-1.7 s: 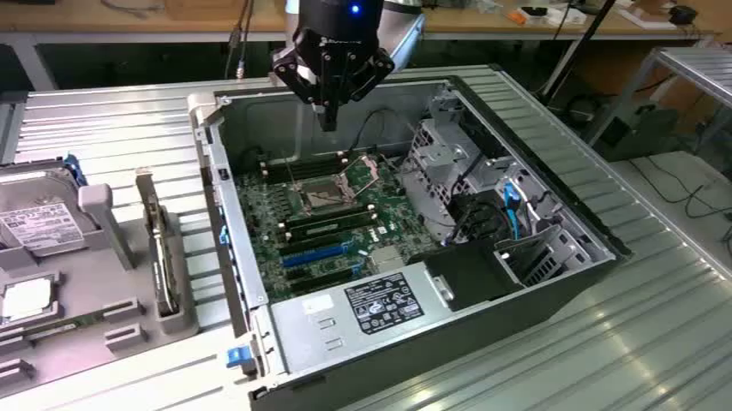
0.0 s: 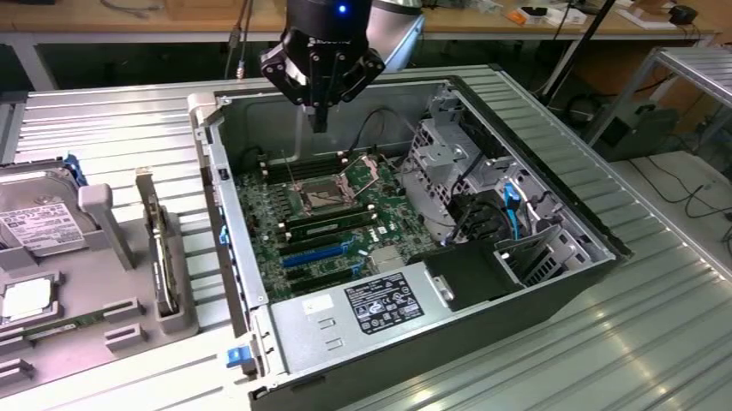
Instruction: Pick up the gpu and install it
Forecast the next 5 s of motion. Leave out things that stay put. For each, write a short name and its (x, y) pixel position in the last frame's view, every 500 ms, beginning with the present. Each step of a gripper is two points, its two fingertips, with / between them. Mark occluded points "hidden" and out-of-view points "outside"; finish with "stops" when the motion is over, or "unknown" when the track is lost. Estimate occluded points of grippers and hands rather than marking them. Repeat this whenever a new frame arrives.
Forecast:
gripper: (318, 126)/(317, 126) (314, 126)/(313, 126) (310, 127)/(309, 127) (307, 127)/(306, 127) (304, 127)/(303, 127) (300, 128)/(299, 128) (297, 128)/(296, 128) (293, 129)/(292, 129) (290, 129)/(289, 129) stops

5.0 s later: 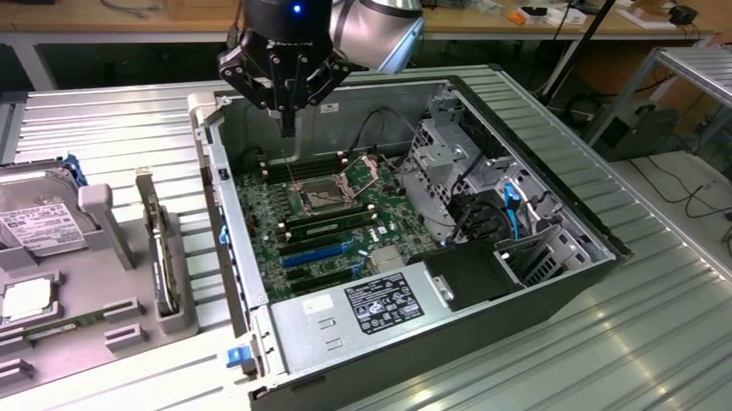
gripper: (286, 130)/(286, 130) (284, 130)/(284, 131) (281, 131)/(280, 131) (279, 132)/(278, 132) (277, 132)/(276, 132) (275, 133)/(274, 133) (273, 134)/(273, 134) (272, 134)/(271, 134) stops

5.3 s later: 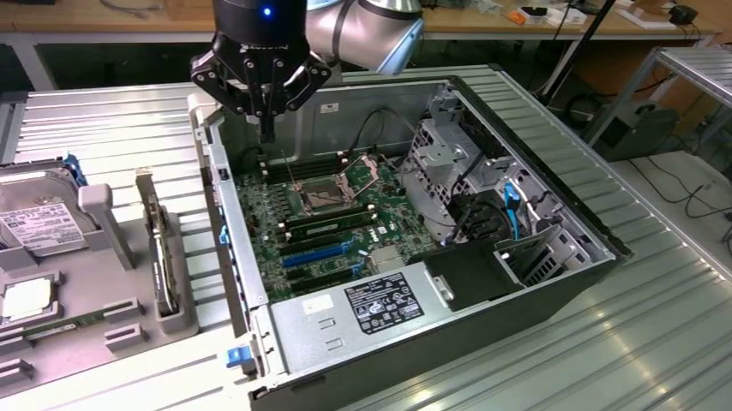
gripper: (266, 136)/(266, 136) (265, 136)/(264, 136) (264, 136)/(263, 136) (259, 138)/(259, 138) (248, 144)/(248, 144) (242, 150)/(241, 150) (233, 157)/(232, 157) (220, 163)/(220, 163) (201, 169)/(200, 169) (174, 176)/(173, 176) (144, 182)/(143, 182)

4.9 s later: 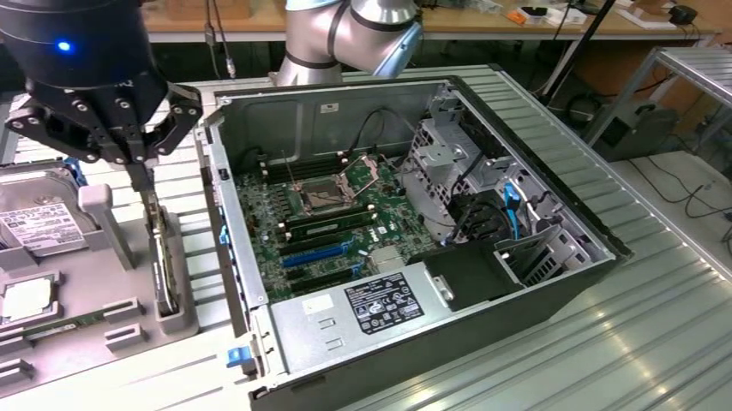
gripper: (149, 181)/(148, 181) (120, 187)/(119, 187) (93, 192)/(92, 192) (82, 194)/(81, 194) (82, 194)/(81, 194) (82, 194)/(81, 194) (80, 194)/(79, 194) (80, 194)/(79, 194) (97, 191)/(62, 196) stops

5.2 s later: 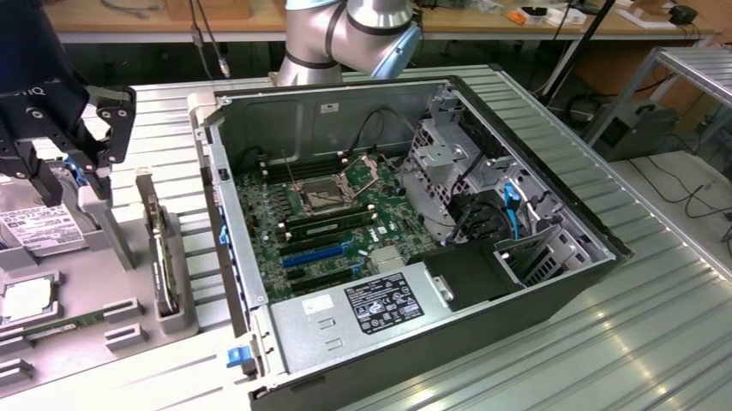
gripper: (102, 191)/(58, 197) (103, 194)/(60, 200) (105, 196)/(61, 202) (106, 199)/(63, 205) (110, 202)/(67, 208) (122, 202)/(81, 208) (123, 202)/(82, 208) (128, 201)/(77, 209) (131, 207)/(81, 215) (137, 211)/(89, 219) (149, 214)/(103, 222)

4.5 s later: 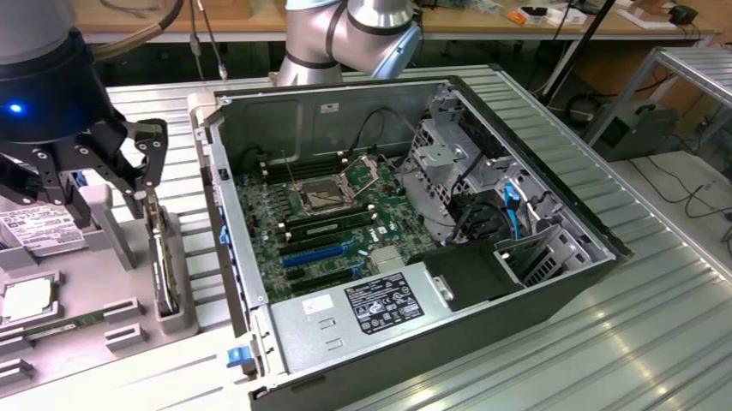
gripper: (137, 211)/(89, 219) (149, 214)/(103, 222) (156, 216)/(111, 224) (157, 217)/(111, 225) (159, 223)/(114, 230) (160, 225)/(116, 233) (161, 228)/(117, 236) (163, 231)/(119, 238) (165, 232)/(122, 240) stops

